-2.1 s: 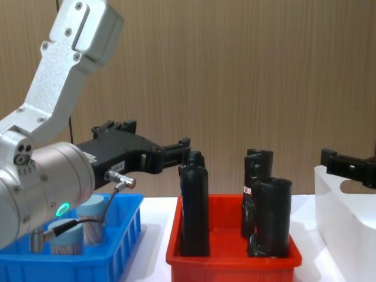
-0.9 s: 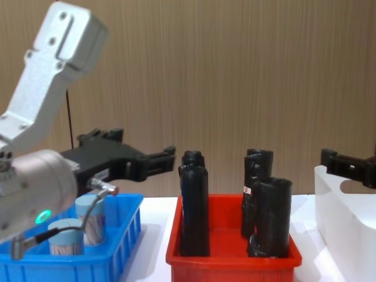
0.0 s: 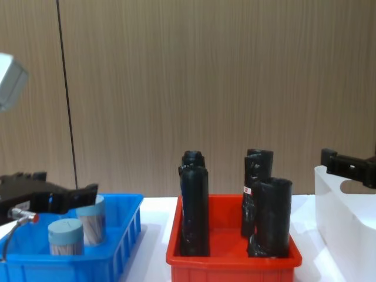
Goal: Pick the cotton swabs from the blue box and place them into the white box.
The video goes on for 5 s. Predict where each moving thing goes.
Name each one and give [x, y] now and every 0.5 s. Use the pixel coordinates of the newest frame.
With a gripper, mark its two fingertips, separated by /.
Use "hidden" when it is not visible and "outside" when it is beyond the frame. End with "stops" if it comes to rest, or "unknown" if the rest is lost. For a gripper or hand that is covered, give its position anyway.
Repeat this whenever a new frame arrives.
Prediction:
cotton swab jar with blue lid: [66, 245] [66, 245] [67, 245] [68, 245] [69, 236] [71, 227] [77, 212] [96, 173] [125, 155] [154, 158] [165, 170]
left gripper: [93, 190]/[41, 177] [77, 211]/[26, 203] [82, 220]/[38, 213] [86, 228]/[49, 224] [89, 221]/[54, 216] [91, 214]/[59, 209] [97, 200]/[66, 195] [117, 160]/[86, 155] [145, 141]/[112, 135] [173, 143]/[140, 135] [183, 155]/[150, 145]

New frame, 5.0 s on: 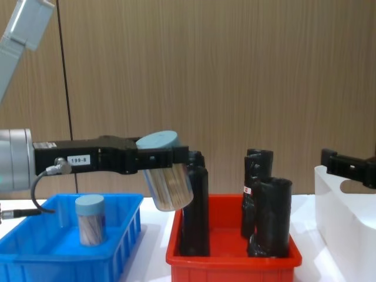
right gripper: [326, 157]/[375, 147] [324, 157]/[375, 147] [316, 158]/[368, 147] [295, 162]/[340, 147] [264, 171]/[302, 153] [230, 184]/[263, 162] [208, 192]/[241, 169] [186, 195]/[219, 171] [166, 198]/[197, 174] [152, 201]/[183, 176] [147, 199]/[173, 180]

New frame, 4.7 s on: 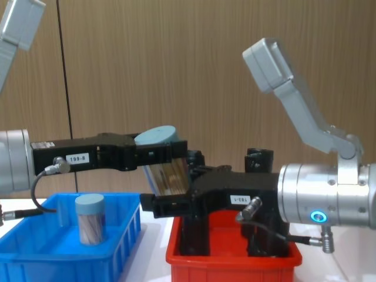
cotton swab jar with blue lid: [164, 165] [161, 167] [171, 164] [181, 161] [207, 154] [259, 142] [310, 130] [341, 123] hidden hidden hidden
left gripper: [182, 149]/[149, 140] [182, 149]/[149, 140] [183, 150]/[151, 140] [184, 150]/[153, 140] [184, 151]/[154, 139] [184, 151]/[154, 139] [184, 151]/[154, 139] [184, 151]/[154, 139] [184, 151]/[154, 139] [184, 151]/[154, 139] [188, 157]/[155, 143]
right gripper: [147, 202]/[179, 177] [147, 197]/[170, 182] [157, 194]/[180, 178] [166, 190]/[191, 175] [192, 182]/[219, 168] [242, 169]/[274, 157] [292, 155]/[328, 145] [321, 147]/[361, 138] outside outside outside

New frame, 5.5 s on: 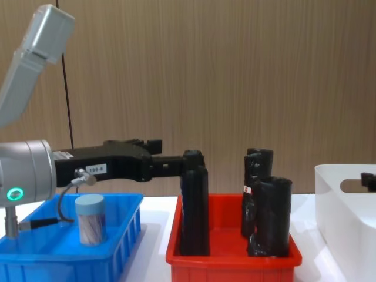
left gripper: [192, 164]/[156, 146] [192, 167]/[153, 146] [194, 161]/[147, 141] [190, 149]/[137, 131] [187, 144]/[133, 126] stops
right gripper: [365, 180]/[375, 173] [343, 172]/[375, 164] [329, 162]/[375, 153] [326, 157]/[375, 147] [326, 157]/[375, 147] [325, 158]/[375, 149] [313, 169]/[361, 158] [300, 182]/[343, 170] [286, 195]/[324, 182] [264, 197]/[294, 184] [255, 191]/[279, 180]

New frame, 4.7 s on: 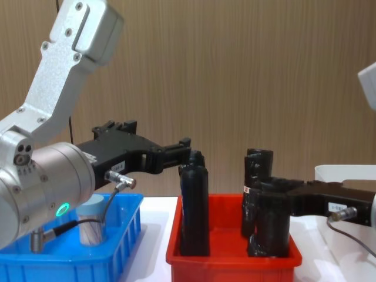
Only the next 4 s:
black garbage bag roll: [271, 226] [268, 220] [266, 215] [270, 184] [286, 126] [329, 110] [368, 119] [375, 163] [375, 191]
right gripper: [254, 197]/[280, 184] [255, 188]/[278, 177] [256, 179]/[275, 170] [263, 142]/[282, 135] [279, 77]/[300, 69] outside outside outside [375, 136]/[375, 129]

